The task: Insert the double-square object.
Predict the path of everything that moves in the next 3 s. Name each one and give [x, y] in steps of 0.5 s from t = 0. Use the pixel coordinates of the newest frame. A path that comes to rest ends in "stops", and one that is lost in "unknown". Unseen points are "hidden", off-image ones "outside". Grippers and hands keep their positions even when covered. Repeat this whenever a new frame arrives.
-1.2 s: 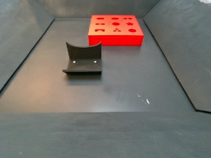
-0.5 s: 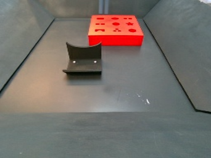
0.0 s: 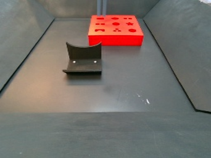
blue-gray two-pronged peg: [102, 3] [101, 6] [101, 8] [100, 9] [99, 10] stops

